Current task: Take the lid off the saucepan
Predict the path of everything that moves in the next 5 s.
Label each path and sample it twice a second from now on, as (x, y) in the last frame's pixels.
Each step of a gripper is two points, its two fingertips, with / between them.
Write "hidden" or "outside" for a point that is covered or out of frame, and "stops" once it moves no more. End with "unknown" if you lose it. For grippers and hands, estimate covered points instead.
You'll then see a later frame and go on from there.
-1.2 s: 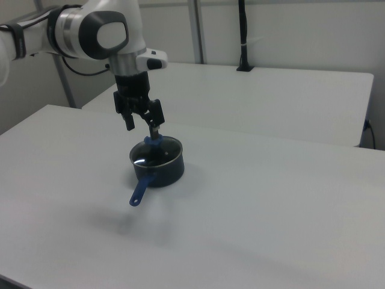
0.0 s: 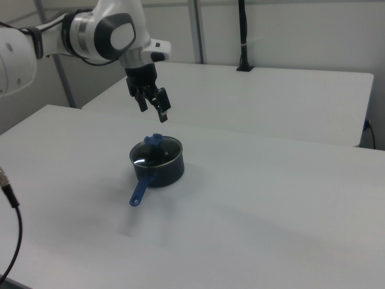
glass lid with blue knob: (156, 151) (156, 151) (156, 151) (156, 151) (157, 149) (156, 138) (150, 131) (118, 145) (86, 158) (63, 168) (64, 170)
gripper: (165, 121)/(146, 112) (159, 134)/(144, 124) (159, 143)/(146, 132) (158, 148)/(149, 138) (158, 148)/(151, 140) (160, 135)/(152, 127) (154, 125)/(146, 117) (99, 122)/(89, 117) (59, 147)/(49, 143) (66, 166)/(57, 162) (69, 168)/(58, 162)

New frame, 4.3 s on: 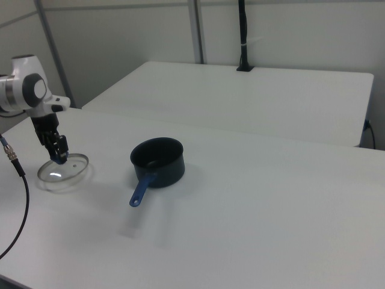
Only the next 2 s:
gripper: (64, 161)/(55, 157) (66, 166)/(57, 162) (71, 165)/(58, 159) (76, 133)/(60, 128) (122, 117)/(101, 111)

